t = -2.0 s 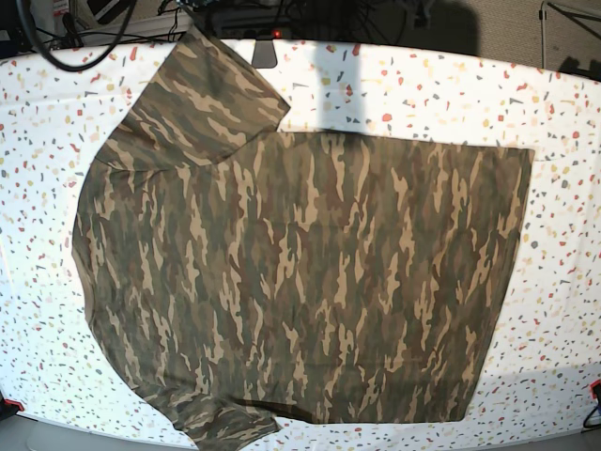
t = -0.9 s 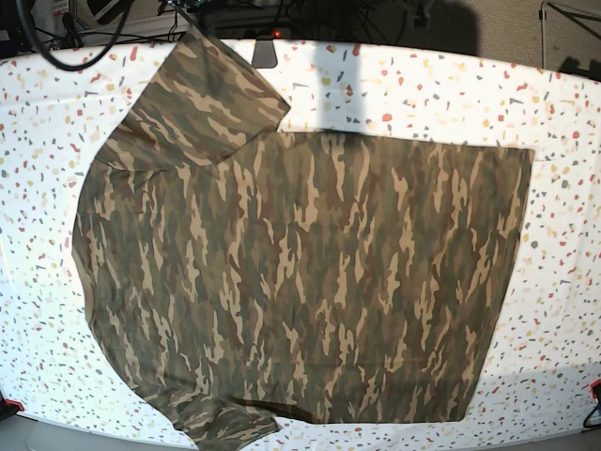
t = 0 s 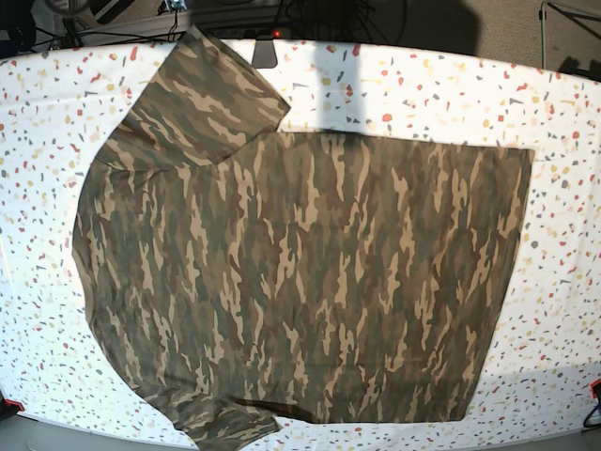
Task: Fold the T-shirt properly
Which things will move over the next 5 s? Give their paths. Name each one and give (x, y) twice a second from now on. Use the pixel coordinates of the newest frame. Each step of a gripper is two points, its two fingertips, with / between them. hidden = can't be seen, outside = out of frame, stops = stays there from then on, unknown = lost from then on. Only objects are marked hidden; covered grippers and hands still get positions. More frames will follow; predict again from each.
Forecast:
robot's left gripper: outside outside (528, 68)/(508, 54) (528, 135)/(510, 116) (529, 152)/(518, 132) (523, 159)/(516, 145) (522, 146)/(521, 144) stops
robot's right gripper: outside outside (93, 45)/(88, 49) (84, 61)/(80, 65) (69, 57)/(64, 62) (64, 61)/(59, 65) (79, 61)/(62, 80) (112, 69)/(98, 93) (136, 77)/(126, 100) (154, 99)/(145, 121) (159, 102)/(155, 110)

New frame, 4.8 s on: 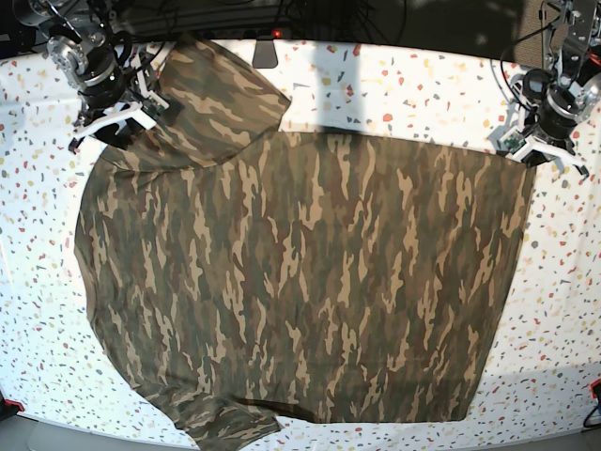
camouflage T-shirt: (285, 260) (286, 260) (295, 239) (294, 230) (293, 228) (293, 228) (293, 228) (293, 228) (296, 217) (294, 215) (291, 220)
robot's left gripper: (522, 145)/(522, 144) (521, 144)/(520, 143) (528, 121)/(526, 120) (515, 94)/(514, 93) (515, 108)/(514, 107) (515, 108)/(514, 107) (515, 108)/(514, 107) (515, 108)/(514, 107) (520, 111)/(519, 110) (525, 105)/(523, 104) (541, 144)/(540, 143)
robot's right gripper: (157, 101)/(147, 123) (157, 108)/(156, 109) (150, 89)/(149, 90) (128, 72)/(127, 73) (130, 59)/(120, 79) (152, 73)/(146, 92) (165, 65)/(160, 84) (164, 71)/(164, 72) (189, 43)/(189, 44) (166, 32)/(165, 33) (131, 115)/(130, 116)

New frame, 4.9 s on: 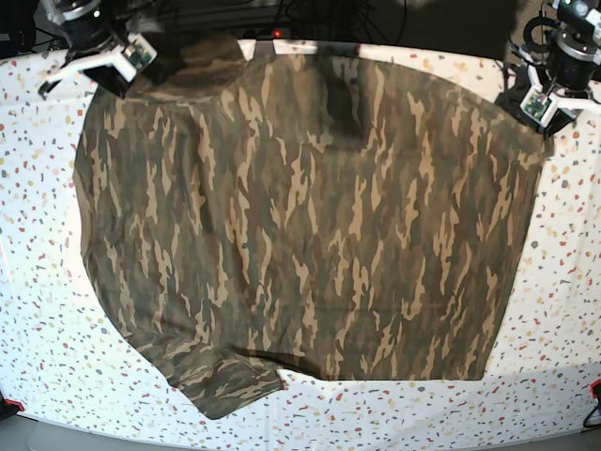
camouflage T-shirt: (292, 215) (286, 239) (280, 258) (279, 263) (278, 264) (279, 263) (281, 262) (285, 258) stops
robot's left gripper: (544, 138)/(543, 137) (546, 191)/(544, 191) (532, 188)/(531, 187) (525, 219)/(524, 219) (516, 222)/(514, 221) (518, 203)/(516, 202) (529, 196)/(518, 192) (565, 197)/(539, 191) (551, 210)/(524, 205) (550, 197)/(525, 179) (537, 175)/(516, 153)
robot's right gripper: (135, 95)/(134, 96) (124, 162)/(123, 163) (117, 192)/(116, 192) (105, 205)/(104, 206) (118, 215)/(117, 215) (121, 209)/(120, 209) (120, 200)/(113, 206) (120, 212)/(101, 228) (129, 213)/(109, 227) (143, 166)/(124, 183) (158, 152)/(139, 170)

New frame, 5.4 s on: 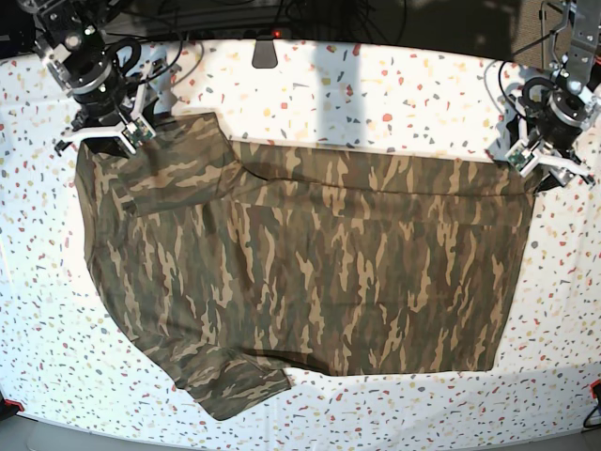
robot's left gripper: (536, 191)/(516, 170) (541, 183)/(522, 163) (523, 171)/(511, 148) (532, 161)/(528, 152) (523, 183)/(513, 158) (519, 185)/(508, 162) (518, 173)/(517, 173) (505, 171)/(505, 170) (505, 171)/(505, 170) (505, 171)/(505, 170) (509, 157)/(509, 157)
robot's right gripper: (159, 135)/(139, 154) (153, 138)/(133, 157) (153, 138)/(133, 157) (154, 139)/(134, 158) (159, 137)/(138, 156) (158, 137)/(138, 156) (158, 137)/(138, 155) (138, 97)/(123, 117) (125, 110)/(111, 130) (117, 129)/(108, 142) (114, 124)/(113, 124)

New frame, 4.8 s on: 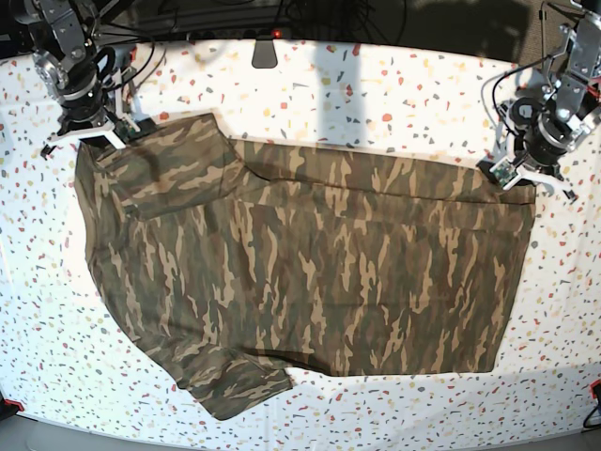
camouflage T-shirt: (287, 258) (292, 230) (296, 199) (303, 187) stops
robot's left gripper: (506, 169)/(505, 168) (519, 138)/(519, 137) (524, 95)/(523, 95) (529, 83)/(529, 82) (567, 133)/(551, 113) (560, 237)/(537, 223) (575, 295)/(556, 294) (558, 309)/(539, 308) (556, 291)/(541, 293) (539, 286)/(523, 289) (528, 286)/(509, 289)
robot's right gripper: (108, 143)/(108, 143) (110, 97)/(110, 97) (115, 56)/(114, 57) (123, 45)/(120, 48) (124, 62)/(115, 71) (125, 156)/(113, 162) (124, 232)/(112, 235) (112, 272)/(102, 273) (140, 315)/(130, 316) (147, 316)/(136, 317) (148, 314)/(138, 315)

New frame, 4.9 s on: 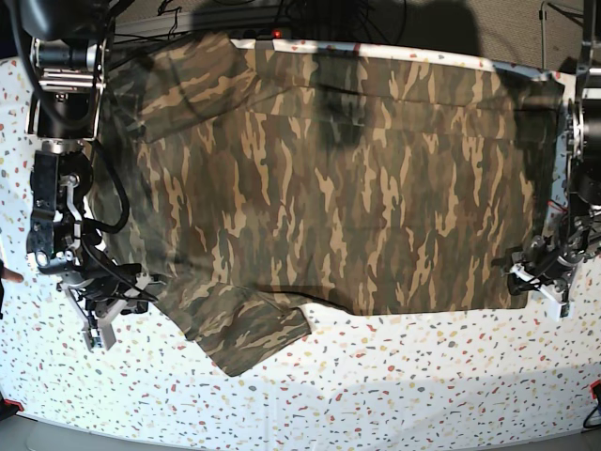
camouflage T-shirt: (304, 185) (305, 185) (305, 185) (305, 185) (305, 185) (305, 185) (306, 185) (305, 191) (304, 190) (302, 171) (300, 153)
robot's left gripper: (531, 286)/(512, 289) (514, 277)/(513, 277) (515, 280)/(514, 280) (514, 280)/(513, 280) (514, 280)/(513, 280) (514, 280)/(513, 280) (516, 280)/(514, 281) (520, 302)/(519, 302) (526, 284)/(525, 284) (542, 264)/(541, 264) (555, 230)/(554, 230)
robot's right gripper: (149, 316)/(138, 318) (152, 312)/(141, 313) (167, 320)/(157, 323) (162, 317)/(146, 323) (163, 292)/(140, 299) (154, 284)/(153, 285) (156, 301)/(155, 302) (154, 335)/(153, 335) (150, 311)/(150, 311) (108, 261)/(107, 262) (104, 206)/(103, 207)

